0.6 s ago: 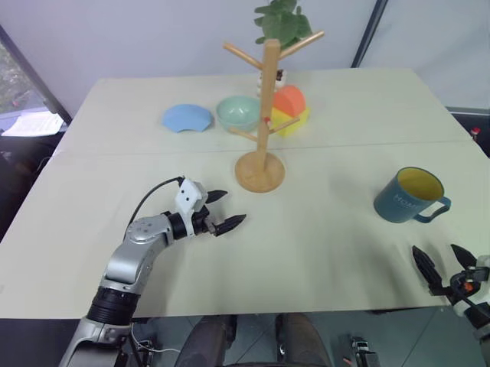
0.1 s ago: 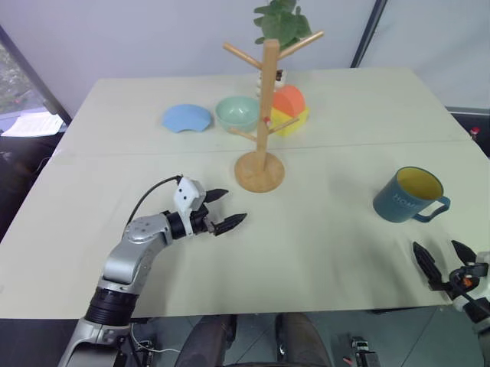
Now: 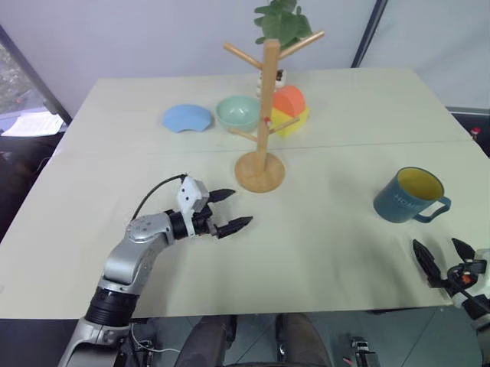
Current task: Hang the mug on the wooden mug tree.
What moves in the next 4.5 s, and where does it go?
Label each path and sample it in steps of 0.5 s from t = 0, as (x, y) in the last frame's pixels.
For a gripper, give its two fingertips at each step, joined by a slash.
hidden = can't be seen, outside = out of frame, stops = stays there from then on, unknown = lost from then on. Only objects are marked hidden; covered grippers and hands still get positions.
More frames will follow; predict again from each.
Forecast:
blue mug with yellow interior: (410, 195) (410, 195) (410, 195) (409, 198) (374, 201) (299, 183) (262, 164) (260, 158) (258, 153) (252, 148)
left gripper: (236, 191)/(253, 217) (250, 196)/(265, 226) (264, 200)/(277, 236) (275, 204)/(286, 243) (260, 195)/(272, 231) (225, 172)/(242, 203) (203, 157)/(223, 185) (204, 155)/(225, 183) stops
right gripper: (413, 239)/(452, 238) (415, 229)/(447, 227) (417, 219)/(442, 216) (419, 211)/(437, 207) (387, 195)/(395, 188) (309, 160)/(311, 153) (268, 140)/(270, 133) (265, 138)/(268, 130) (262, 136)/(265, 128) (261, 139)/(265, 124)

